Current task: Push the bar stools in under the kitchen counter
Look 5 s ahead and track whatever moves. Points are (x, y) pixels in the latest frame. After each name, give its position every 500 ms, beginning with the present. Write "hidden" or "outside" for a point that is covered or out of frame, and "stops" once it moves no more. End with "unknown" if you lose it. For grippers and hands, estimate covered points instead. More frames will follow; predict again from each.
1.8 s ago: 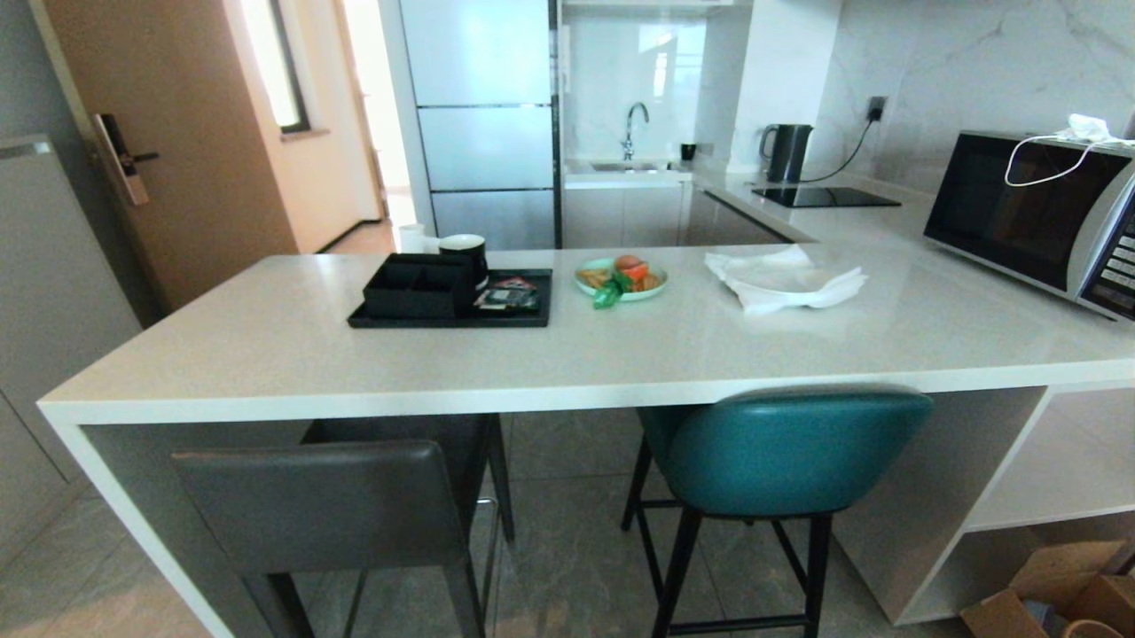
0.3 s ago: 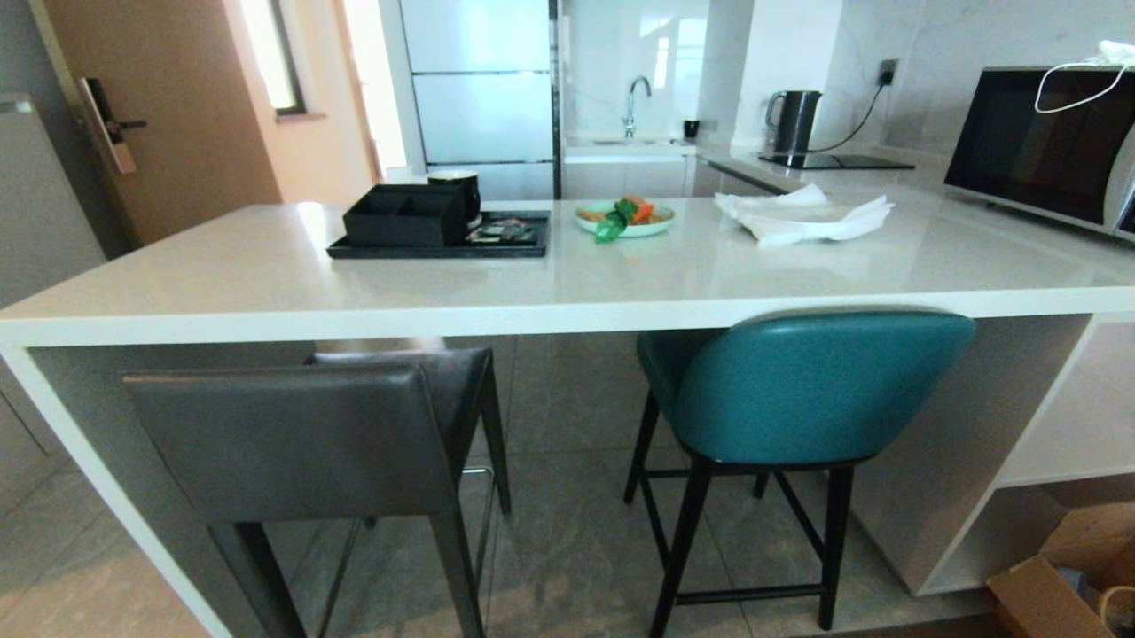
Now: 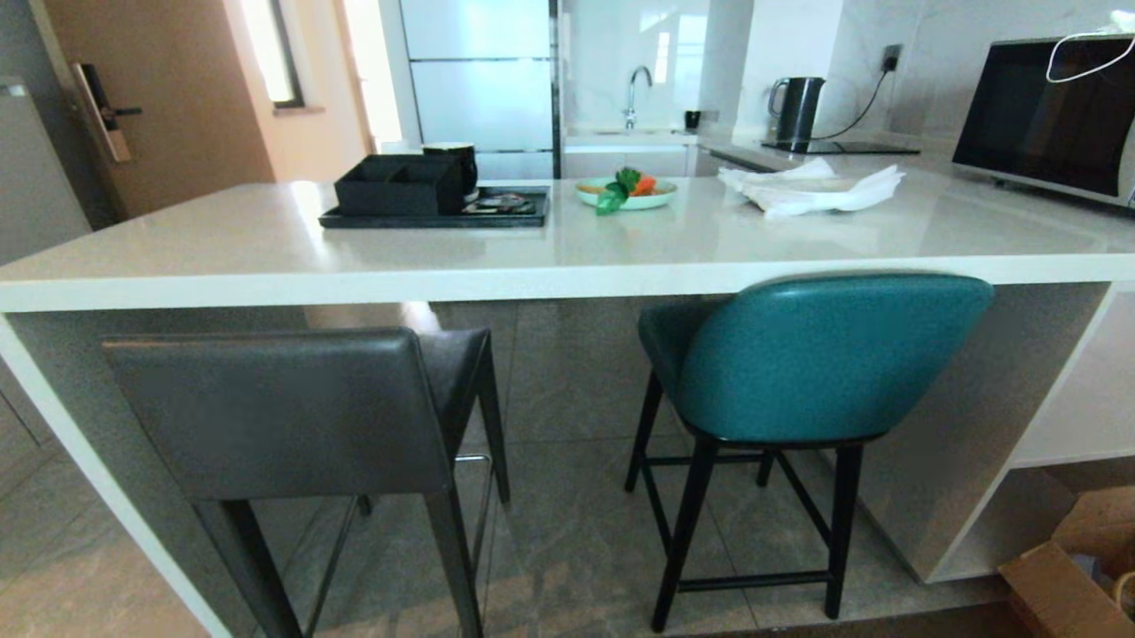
teal bar stool: (798, 438) (809, 408) (809, 406) (788, 407) (767, 407) (722, 408) (660, 408) (627, 409) (594, 409) (601, 431) (609, 452)

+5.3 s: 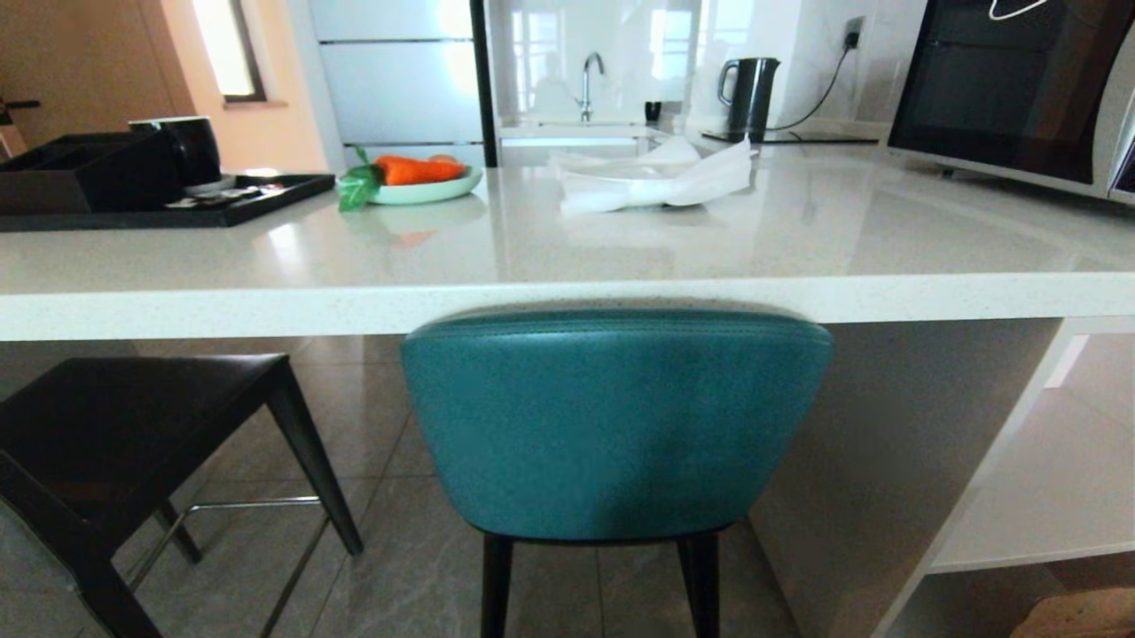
robot's left gripper: outside outside outside outside (131, 510) (248, 461) (331, 474) (346, 469) (376, 438) (373, 432) (378, 411)
robot's right gripper: outside outside outside outside (1118, 518) (998, 483) (930, 497) (876, 473) (846, 449) (815, 410) (795, 382)

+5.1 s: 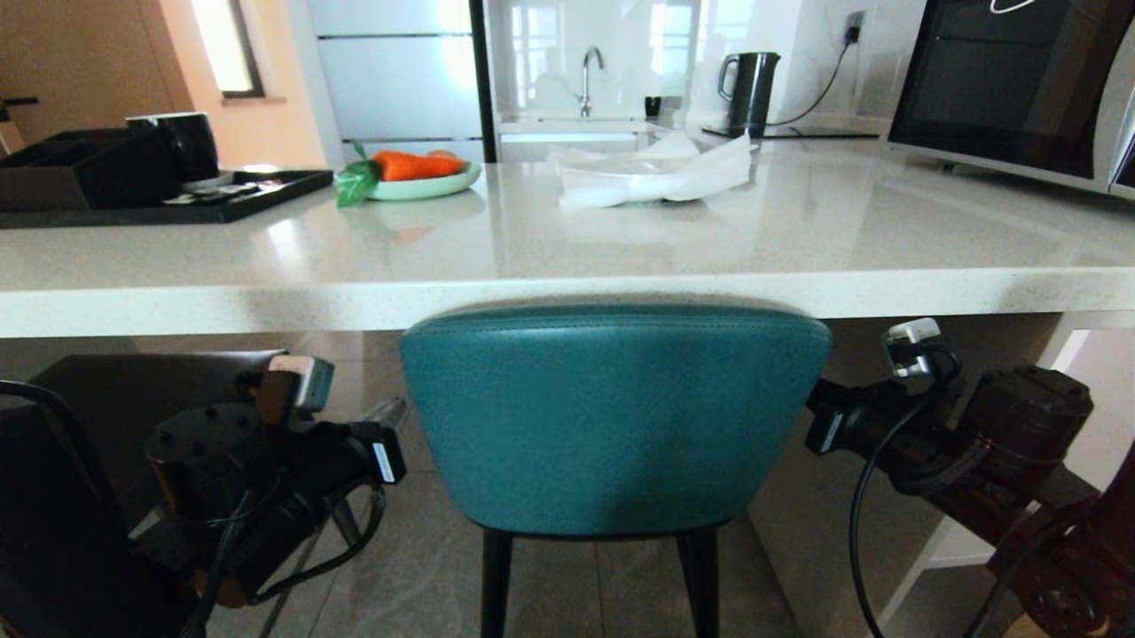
teal bar stool: (612, 466) (595, 468) (598, 471) (603, 473) (630, 477) (611, 477) (604, 477) (597, 466) (591, 455) stops
robot's left gripper: (380, 410) (396, 404) (409, 409) (411, 427) (430, 447) (403, 428) (395, 428) (399, 434) (384, 431) (343, 386) (382, 338)
robot's right gripper: (792, 381) (767, 385) (775, 400) (779, 401) (782, 401) (779, 409) stops

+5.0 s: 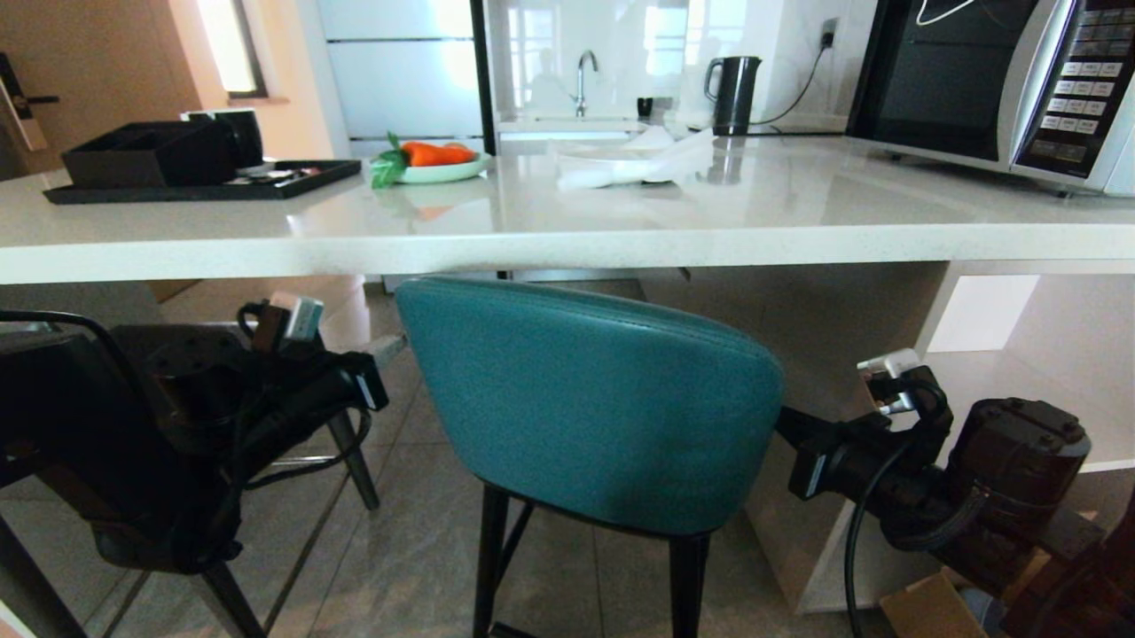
teal bar stool: (589, 452) (590, 452) (597, 462) (605, 472) (610, 477) (614, 479) (617, 480) stops
robot's left gripper: (382, 338) (425, 322) (450, 369) (433, 397) (417, 431) stops

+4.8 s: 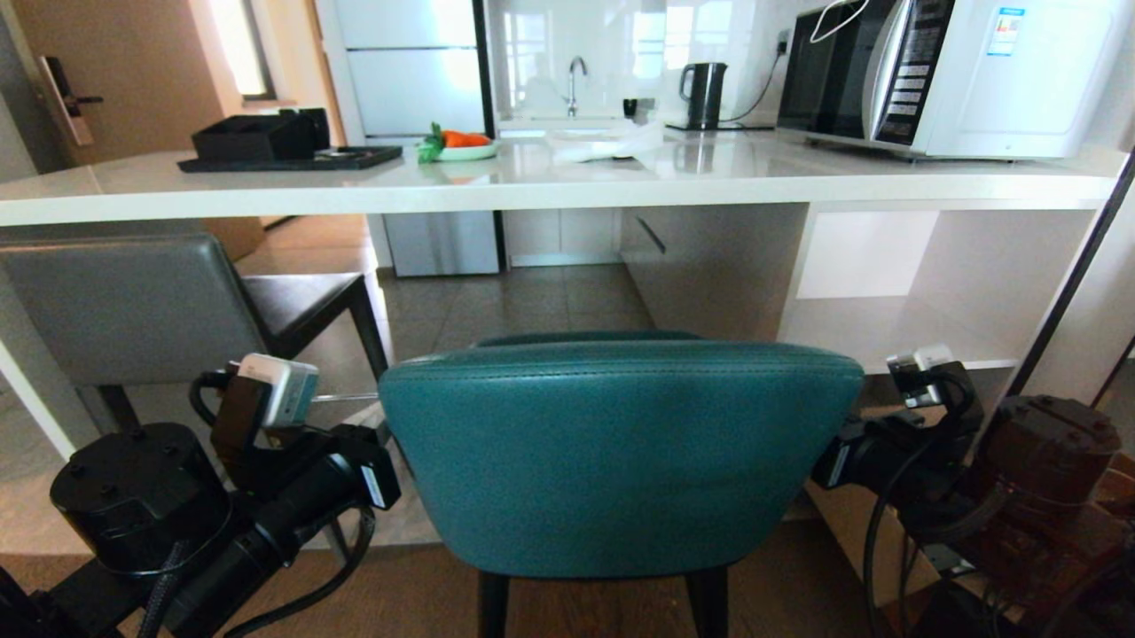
teal bar stool: (619, 484) (631, 484) (645, 484) (649, 484) (649, 484) (648, 484) (631, 485) (618, 486) stops
robot's left gripper: (421, 435) (422, 438) (326, 405) (250, 428) (89, 435) outside outside outside outside stops
robot's right gripper: (781, 411) (796, 408) (888, 369) (899, 384) (863, 395) (866, 404) (856, 413) (859, 415) (959, 382) outside outside

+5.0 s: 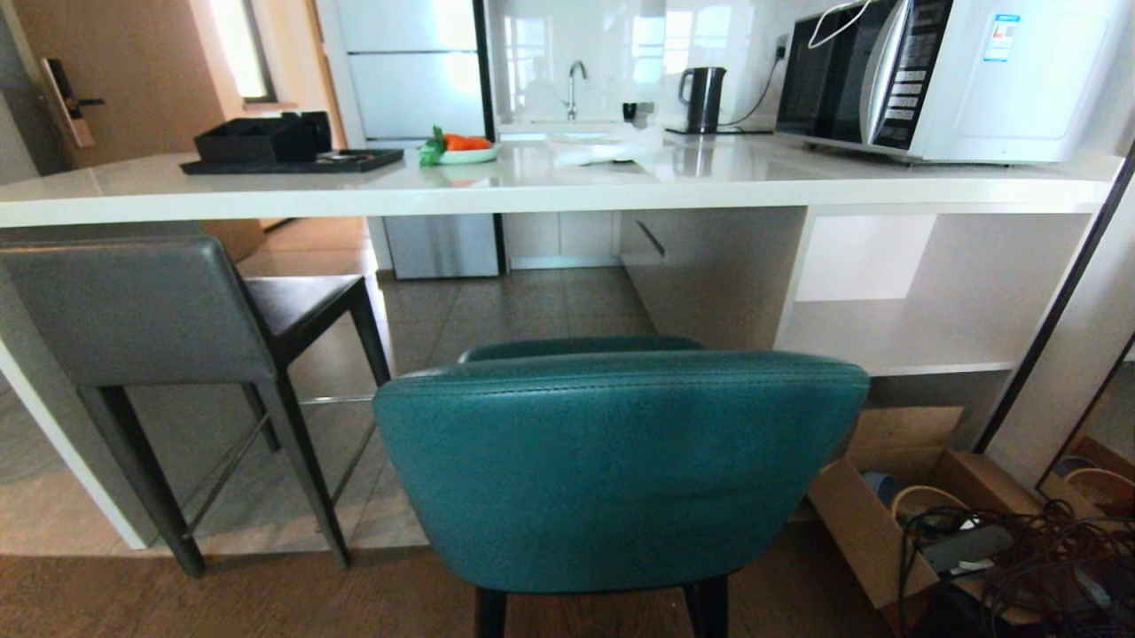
teal bar stool: (619, 486) (619, 486) (619, 486) (619, 486) (619, 486) (619, 486) (619, 486) (615, 477) (652, 475) (715, 475) (796, 474)

